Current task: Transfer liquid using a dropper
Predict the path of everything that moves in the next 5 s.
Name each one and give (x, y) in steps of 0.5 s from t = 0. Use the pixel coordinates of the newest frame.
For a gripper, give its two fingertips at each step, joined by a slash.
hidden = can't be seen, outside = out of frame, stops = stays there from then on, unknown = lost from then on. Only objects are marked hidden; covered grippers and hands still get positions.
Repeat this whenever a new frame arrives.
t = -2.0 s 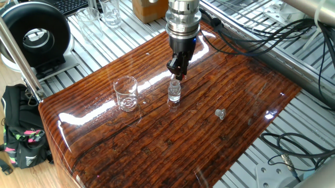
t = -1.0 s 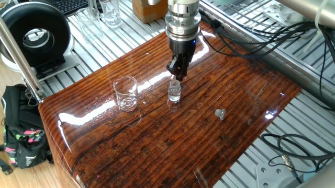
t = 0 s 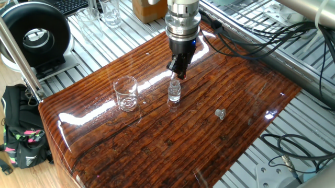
gripper: (181, 78)/(181, 77) (179, 79)/(181, 76) (177, 79)/(181, 75) (176, 81)/(182, 73) (175, 77)/(181, 69) (171, 74)/(176, 65) (166, 75)/(169, 66) (169, 77)/(170, 68) (171, 81)/(171, 71) (174, 80)/(172, 70) (175, 83)/(173, 74)

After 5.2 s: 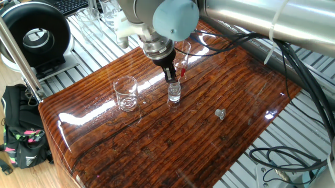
glass dropper with red bulb: (177, 83) (177, 83) (177, 83) (177, 82) (177, 81) (176, 81) (176, 80) (178, 71) (180, 64) (183, 59) (187, 53)
gripper: (174, 82)/(173, 72) (176, 83)/(174, 74) (177, 84)/(175, 76) (178, 84)/(176, 76) (179, 83)/(177, 76) (179, 81)/(178, 77) (179, 80)/(179, 77) (180, 77)/(180, 75) (181, 69)/(181, 69) (183, 63)/(183, 62) (187, 60)/(187, 60)

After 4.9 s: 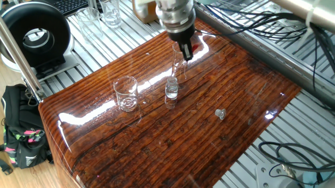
glass dropper with red bulb: (186, 56) (191, 44) (196, 32) (196, 32) (195, 28) (191, 30) (190, 34) (189, 37) (188, 39) (187, 41) (186, 43)
gripper: (188, 58)/(188, 58) (194, 48)/(194, 48) (196, 36)/(196, 35) (197, 26)/(197, 25) (192, 23)/(191, 23) (189, 28)/(188, 27) (193, 34)/(193, 33) (195, 38)/(195, 37) (193, 39)/(193, 39) (190, 40)/(189, 40) (187, 41)/(187, 41)

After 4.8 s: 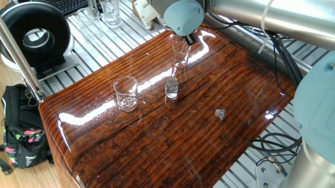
glass dropper with red bulb: (186, 42) (184, 46) (183, 49) (183, 50) (183, 50) (183, 50) (183, 51) (184, 52) (184, 53) stops

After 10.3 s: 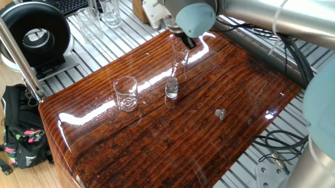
gripper: (189, 49)/(185, 41) (191, 48)/(186, 38) (192, 45)/(188, 35) (195, 48)/(193, 37) (194, 48)/(194, 38) (193, 47)/(192, 36) (193, 46)/(193, 35) (193, 48)/(193, 38) (192, 50)/(192, 40) (191, 56)/(191, 43) (191, 59)/(193, 49)

